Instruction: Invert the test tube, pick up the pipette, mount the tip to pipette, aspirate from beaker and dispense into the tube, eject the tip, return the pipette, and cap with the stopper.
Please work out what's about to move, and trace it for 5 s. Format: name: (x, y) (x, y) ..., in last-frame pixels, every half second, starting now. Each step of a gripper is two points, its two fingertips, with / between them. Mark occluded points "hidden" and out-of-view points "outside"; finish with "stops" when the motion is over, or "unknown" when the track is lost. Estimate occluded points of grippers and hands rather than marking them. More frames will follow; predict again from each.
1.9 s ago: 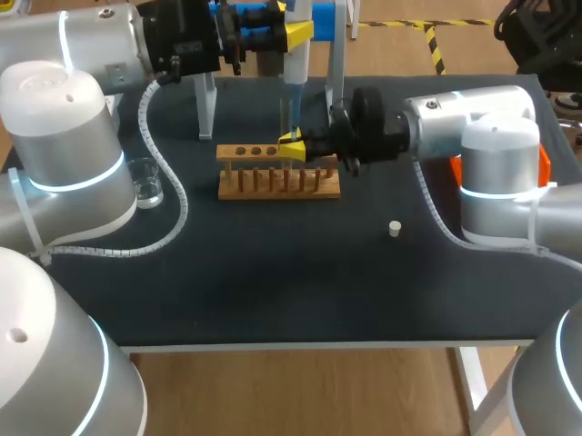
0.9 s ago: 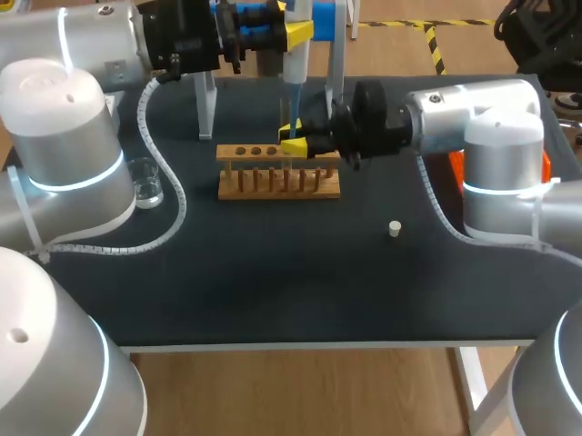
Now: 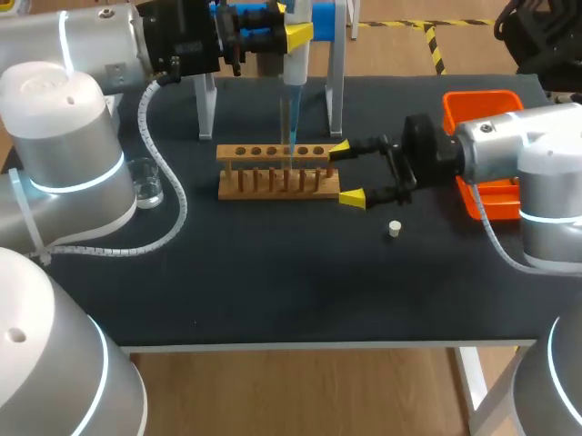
white and blue pipette: (296, 37) (296, 37) (296, 37) (262, 35) (198, 44) (147, 54) (123, 62) (117, 66) stops
translucent blue pipette tip: (292, 149) (292, 149) (292, 149) (258, 140) (204, 139) (162, 142) (144, 147) (140, 151) stops
robot's left gripper: (309, 15)/(312, 25) (309, 15)/(312, 25) (309, 15)/(312, 25) (269, 13)/(273, 24) (200, 19)/(206, 30) (147, 27)/(153, 38) (122, 37)/(128, 48) (118, 41)/(124, 51) stops
robot's right gripper: (335, 197)/(325, 159) (340, 198)/(329, 160) (340, 198)/(329, 160) (340, 198)/(329, 160) (340, 198)/(329, 160) (340, 198)/(329, 160) (340, 198)/(329, 160) (340, 198)/(329, 160) (340, 198)/(329, 160) (337, 198)/(328, 161) (293, 202)/(290, 163)

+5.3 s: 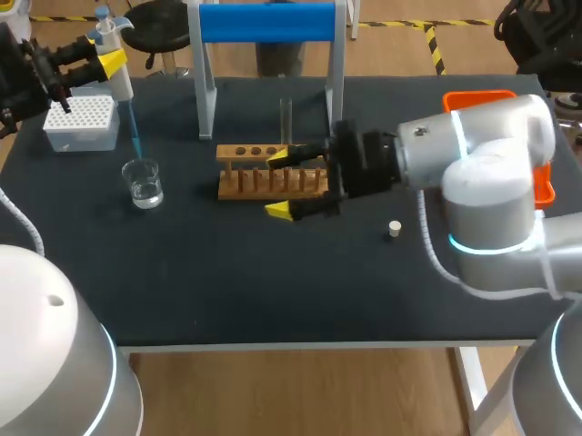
white and blue pipette: (116, 66) (116, 66) (116, 66) (116, 66) (116, 66) (116, 66) (116, 70) (114, 77) (115, 83) (118, 91) (120, 100)
translucent blue pipette tip: (139, 152) (139, 152) (139, 152) (139, 152) (139, 152) (139, 152) (135, 152) (133, 156) (135, 159) (139, 166) (141, 173)
robot's left gripper: (117, 40)/(123, 50) (117, 41)/(123, 50) (117, 41)/(123, 50) (117, 41)/(123, 50) (117, 41)/(123, 50) (117, 41)/(123, 50) (118, 44)/(125, 54) (114, 53)/(120, 63) (117, 59)/(123, 68) (120, 67)/(125, 76) (121, 79)/(126, 88)
robot's right gripper: (264, 209)/(264, 168) (223, 208)/(229, 167) (207, 206)/(220, 166) (191, 207)/(206, 168) (185, 208)/(201, 169) stops

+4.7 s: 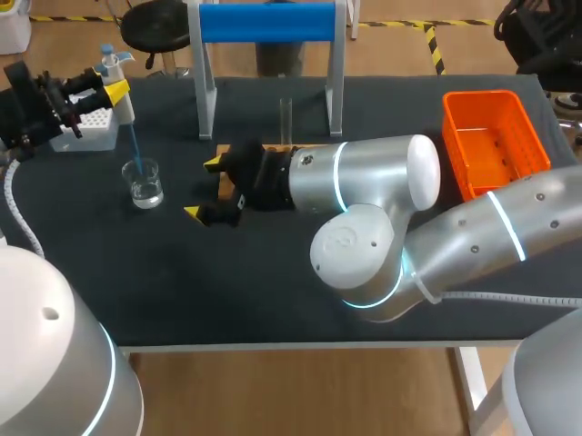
white and blue pipette: (119, 94) (121, 104) (120, 110) stops
translucent blue pipette tip: (140, 169) (142, 175) (141, 179) stops
robot's left gripper: (120, 72)/(126, 81) (121, 82)/(127, 91) (120, 88)/(126, 96) stops
robot's right gripper: (185, 210)/(202, 171) (185, 210)/(202, 171) (185, 210)/(202, 171) (185, 210)/(202, 171) (185, 210)/(202, 171) (185, 210)/(202, 171) (185, 210)/(201, 171) (182, 205)/(195, 161) (187, 161)/(197, 117) (188, 126)/(190, 83) (162, 86)/(158, 58)

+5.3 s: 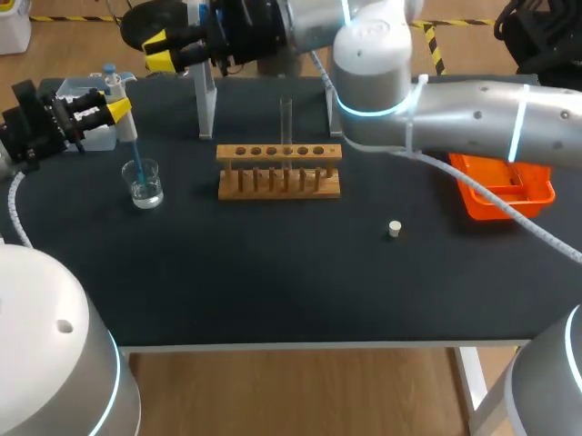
robot's right gripper: (143, 64)/(141, 53) (117, 56)/(117, 56) (107, 56)/(107, 56) (101, 59)/(101, 59) (96, 62)/(96, 62) (94, 62)/(94, 61) (92, 64)/(92, 63) (92, 65)/(92, 65) (96, 75)/(96, 75) (96, 78)/(96, 78) (92, 47)/(92, 44)

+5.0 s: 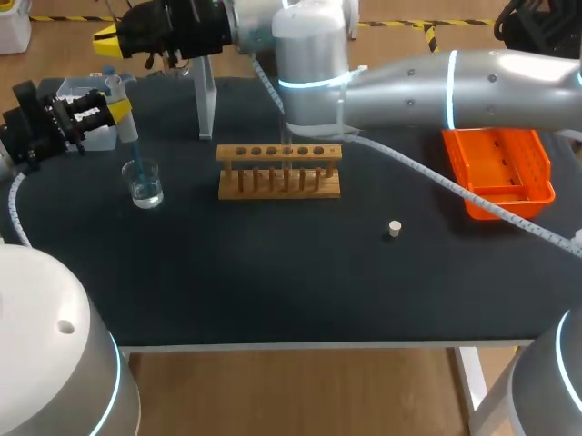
robot's right gripper: (92, 47)/(92, 44) (160, 65)/(152, 32) (259, 97)/(247, 59) (320, 112)/(308, 77) (322, 131)/(313, 99) (307, 136)/(303, 105) (284, 138)/(282, 107) (271, 142)/(271, 110) stops

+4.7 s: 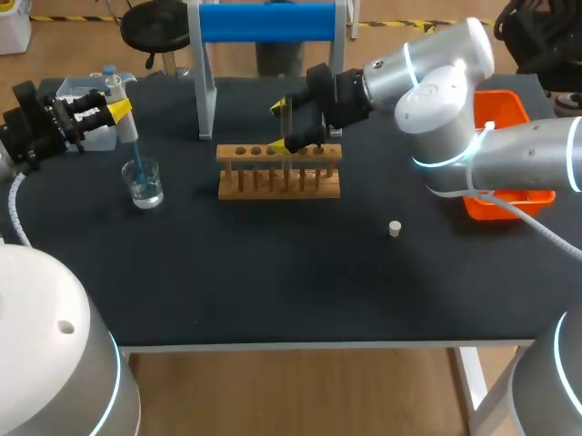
white and blue pipette: (122, 114) (122, 114) (122, 114) (122, 110) (124, 95) (125, 79) (165, 53) (205, 26) (245, 0) (260, 0) (275, 0)
translucent blue pipette tip: (143, 183) (143, 183) (143, 183) (142, 180) (140, 168) (137, 155) (174, 130) (211, 104) (247, 78) (261, 78) (275, 79)
robot's left gripper: (123, 92)/(128, 100) (123, 92)/(128, 100) (123, 92)/(128, 100) (123, 91)/(128, 99) (122, 79)/(128, 88) (128, 53)/(134, 63) (168, 1)/(173, 11) outside outside outside outside

